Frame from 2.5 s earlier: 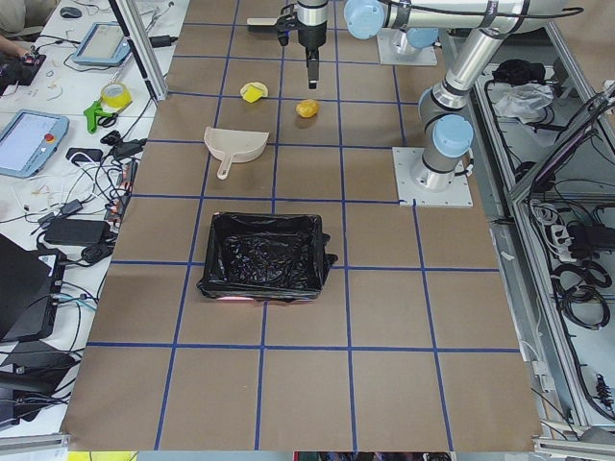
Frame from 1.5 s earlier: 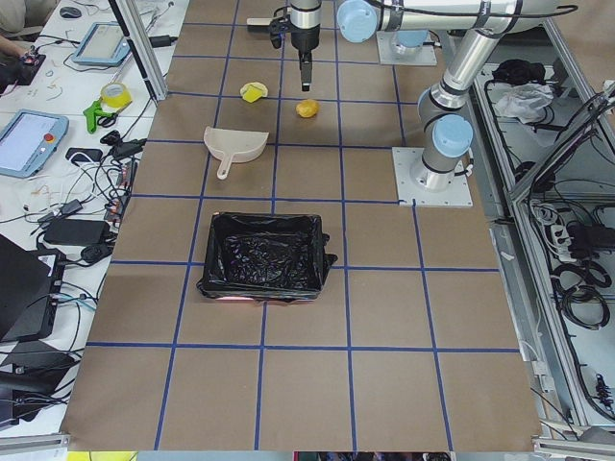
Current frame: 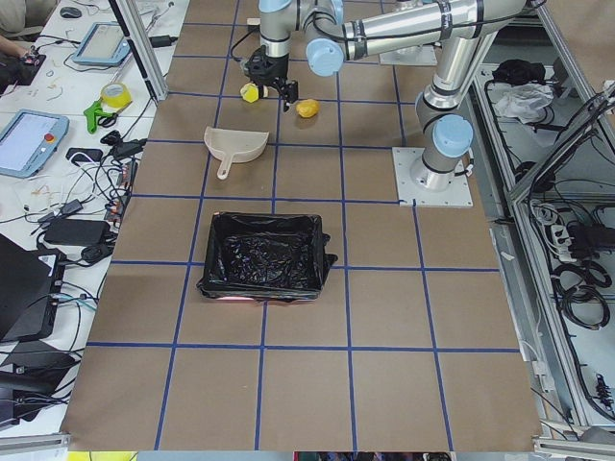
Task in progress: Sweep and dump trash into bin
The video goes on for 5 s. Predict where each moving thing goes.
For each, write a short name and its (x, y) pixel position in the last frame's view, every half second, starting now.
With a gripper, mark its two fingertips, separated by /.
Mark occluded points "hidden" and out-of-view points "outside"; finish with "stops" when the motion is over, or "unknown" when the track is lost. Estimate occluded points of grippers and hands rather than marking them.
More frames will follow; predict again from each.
beige hand brush with black bristles: (274, 24) (274, 24) (270, 28) (266, 32) (264, 41) (264, 50) (265, 59) (268, 67) (270, 74) (263, 89) (254, 106)
yellow sponge piece: (252, 94) hidden hidden (252, 94) hidden hidden hidden hidden (252, 94) (248, 108) (241, 124)
curved yellow croissant: (255, 89) hidden hidden hidden hidden hidden hidden hidden hidden hidden (249, 112)
robot's left gripper: (285, 111)/(262, 99) (268, 124)/(242, 115) (252, 135)/(226, 129) (242, 149)/(216, 144) (242, 165)/(217, 162) (238, 169)/(216, 166) (228, 167)/(219, 165) (229, 163)/(220, 161) stops
robot's right gripper: (298, 24)/(297, 17) (298, 22)/(297, 18) (293, 16)/(293, 13) (290, 29)/(290, 24) (290, 48)/(290, 44) (291, 58)/(291, 53) (290, 59)/(291, 55) (292, 62)/(293, 58) (295, 73)/(296, 69) (285, 89)/(287, 85) (276, 106)/(278, 102)

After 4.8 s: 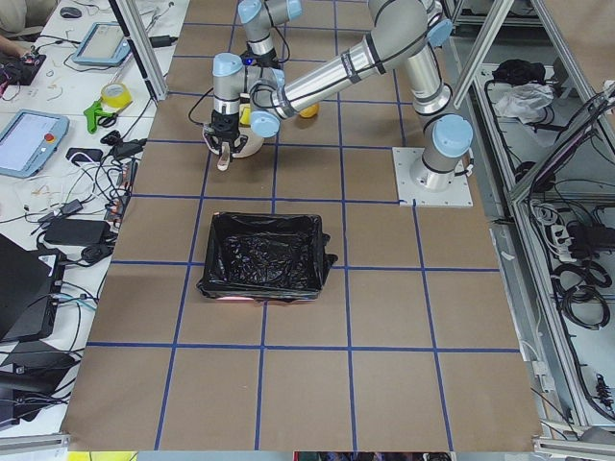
beige dustpan: (234, 142) (234, 142) (236, 141) (238, 140) (249, 139) (272, 139) (285, 139) stops
beige hand brush with black bristles: (258, 100) (250, 115) (260, 98) (273, 78) (289, 69) (311, 72) (321, 78) (322, 88) (317, 100) (306, 113) (297, 114)
yellow sponge piece: (245, 118) (235, 134) (234, 137) (234, 138) (244, 139) (267, 140) (280, 140) (285, 140) stops
orange oval bread roll: (307, 109) (307, 109) (307, 109) (307, 109) (307, 109) (307, 109) (307, 109) (307, 109) (303, 115) (296, 127) (291, 133)
curved yellow croissant: (249, 112) hidden hidden hidden (245, 132) (267, 132) (280, 133) (285, 133) (284, 133) (279, 133) (276, 132)
robot's left gripper: (231, 161)/(221, 160) (231, 161)/(222, 160) (231, 161)/(222, 160) (231, 160)/(222, 158) (244, 158)/(234, 157) (270, 159)/(261, 158) (290, 158)/(281, 157) stops
robot's right gripper: (279, 99)/(280, 95) (273, 116)/(275, 112) (272, 117)/(274, 114) (284, 90)/(285, 86) (316, 60)/(317, 55) (341, 64)/(341, 60) (357, 78)/(358, 73) (360, 89)/(362, 84) (350, 108)/(351, 103) (332, 122)/(333, 118) (330, 124)/(331, 120)

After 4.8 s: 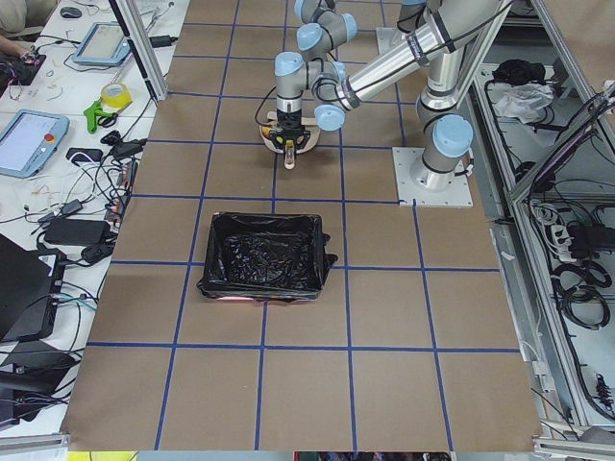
beige dustpan: (289, 138) (288, 136) (286, 134) (278, 128) (274, 130) (290, 173) (299, 215) (287, 249) (276, 273) (266, 275) (259, 275)
beige hand brush with black bristles: (300, 121) (292, 104) (284, 86) (268, 50) (255, 20) (259, 18) (263, 17) (265, 18) stops
yellow sponge piece: (286, 142) (285, 140) (283, 137) hidden hidden hidden hidden hidden (264, 262) (268, 253) hidden
orange oval bread roll: (291, 134) (290, 132) (288, 132) hidden hidden hidden (291, 209) (281, 224) (278, 236) (288, 241) (289, 239)
curved yellow croissant: (277, 133) (275, 131) (273, 129) hidden hidden hidden hidden hidden hidden (266, 248) (272, 246)
robot's left gripper: (294, 159)/(285, 159) (293, 157)/(284, 157) (291, 153)/(282, 153) (283, 139)/(274, 139) (269, 155)/(258, 154) (273, 207)/(262, 204) (280, 252)/(268, 248) (260, 284)/(248, 279) (243, 293)/(231, 286) (232, 288)/(222, 281) (221, 280)/(210, 272)
robot's right gripper: (330, 126)/(331, 122) (330, 113)/(330, 109) (315, 83)/(315, 78) (290, 44)/(290, 40) (279, 20)/(279, 16) (281, 14)/(281, 10) (288, 16)/(288, 12) (290, 16)/(290, 13) (290, 19)/(290, 13) (288, 18)/(288, 11) outside

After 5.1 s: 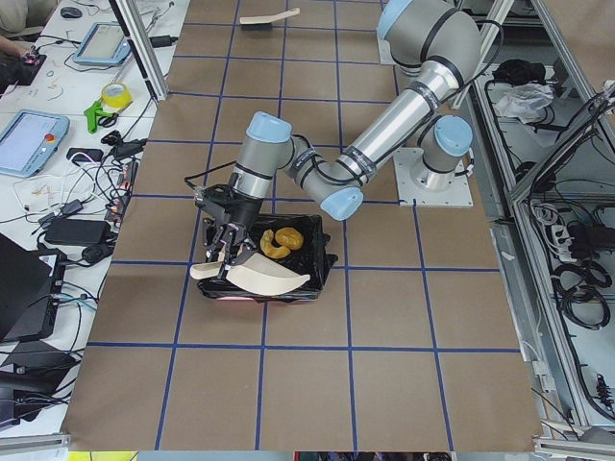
beige dustpan: (258, 275) (250, 225) (247, 188) (244, 153) (239, 145) (233, 148) stops
robot's left gripper: (220, 278)/(210, 271) (214, 234)/(204, 227) (222, 184)/(211, 178) (234, 165)/(224, 163) (231, 167)/(221, 165) (224, 172)/(215, 171) (227, 169)/(218, 168) (229, 170)/(220, 168) (230, 171)/(220, 170) (237, 168)/(216, 166) (234, 141)/(213, 133)

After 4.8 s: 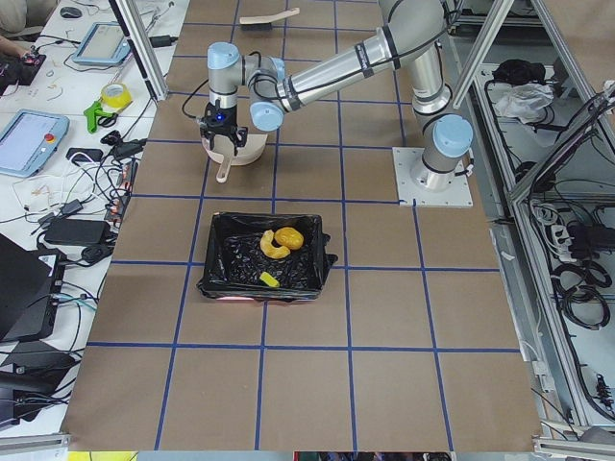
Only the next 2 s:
robot's left gripper: (235, 154)/(213, 149) (243, 121)/(221, 107) (255, 96)/(242, 76) (280, 88)/(276, 69) (296, 81)/(297, 61)

